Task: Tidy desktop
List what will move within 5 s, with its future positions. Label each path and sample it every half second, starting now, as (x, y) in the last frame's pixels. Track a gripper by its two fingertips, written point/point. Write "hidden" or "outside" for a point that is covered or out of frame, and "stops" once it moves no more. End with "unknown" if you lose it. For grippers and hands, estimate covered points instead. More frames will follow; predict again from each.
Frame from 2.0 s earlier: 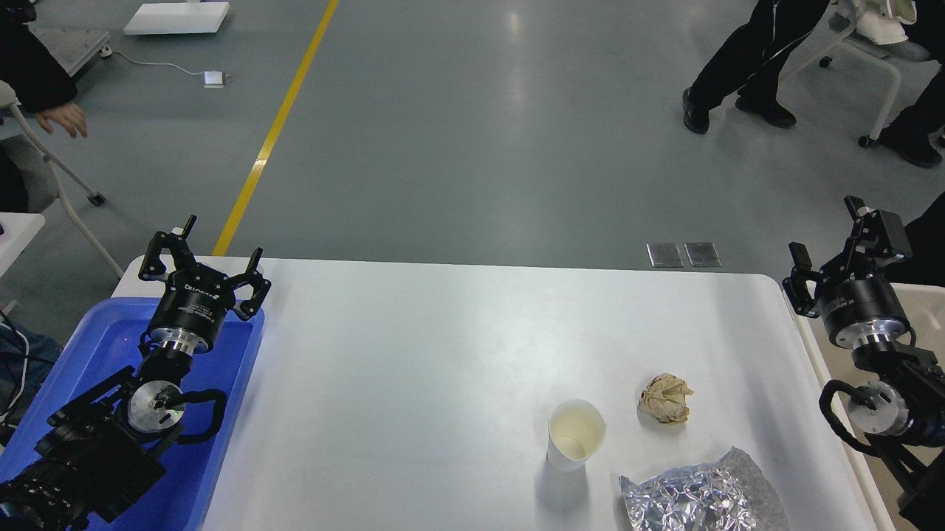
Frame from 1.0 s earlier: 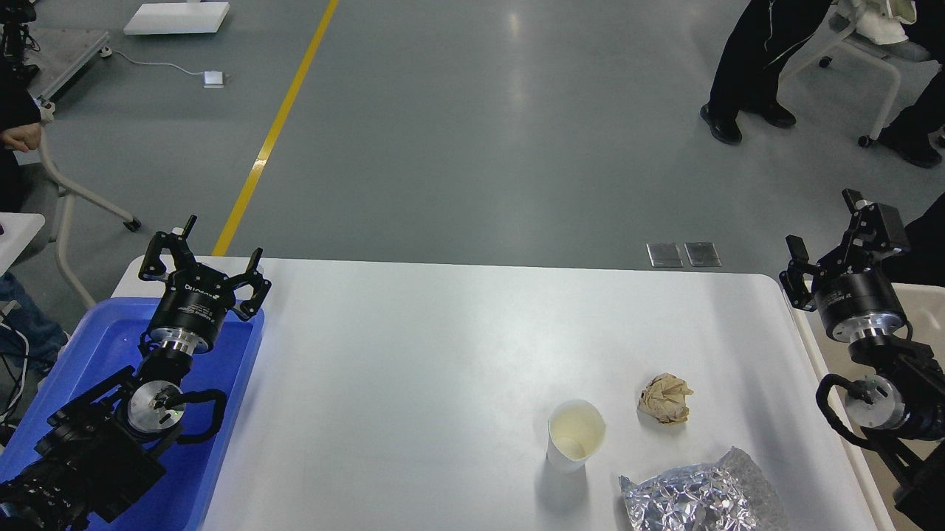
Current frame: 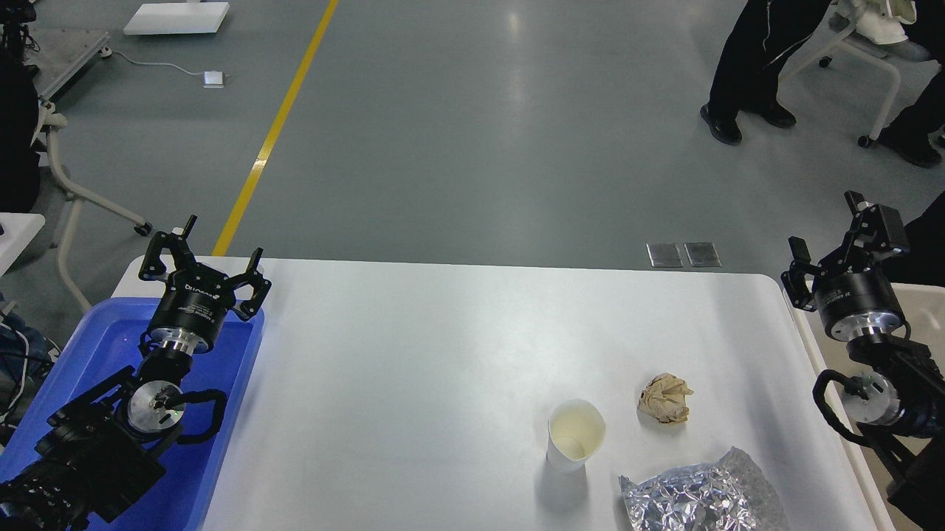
white paper cup: (574, 435) (574, 435) (574, 435) (574, 435) (574, 435) (574, 435) (574, 435) (574, 435) (587, 438) (585, 423) (604, 343)
robot's right gripper: (865, 192)/(810, 233) (787, 181)/(763, 229) (691, 172)/(711, 202) (608, 293)/(645, 278) (586, 395)/(616, 363) (570, 419)/(601, 389) (584, 419)/(616, 393) (574, 427)/(593, 411) (580, 420)/(580, 420) (583, 408)/(583, 408) (599, 333)/(599, 333)

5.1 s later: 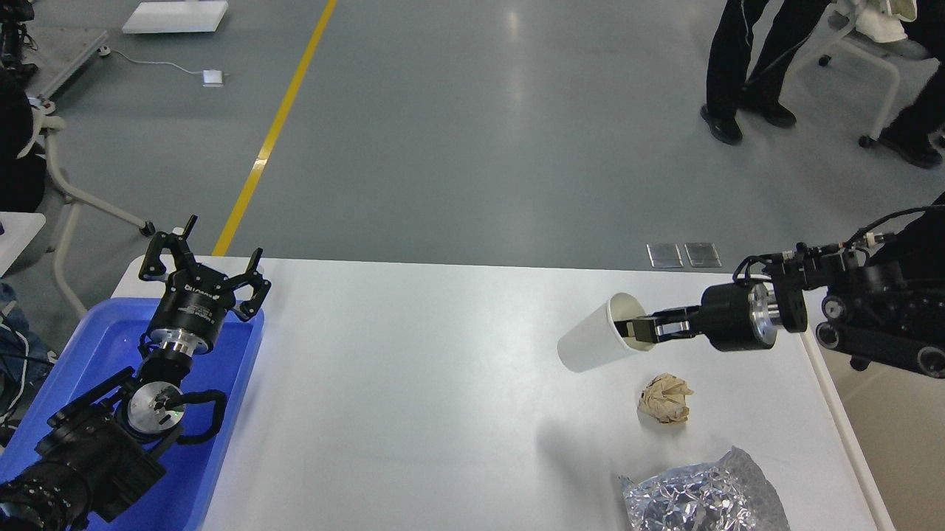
white paper cup: (607, 333) (663, 232) (723, 159) hidden hidden (942, 378) (933, 395) (916, 428) hidden hidden hidden
robot's right gripper: (603, 322)/(603, 322) (645, 212)/(645, 212) (781, 132)/(781, 132) outside outside outside outside (944, 371)/outside (932, 303)/outside (885, 186)/(877, 245) (893, 55)/(845, 119)

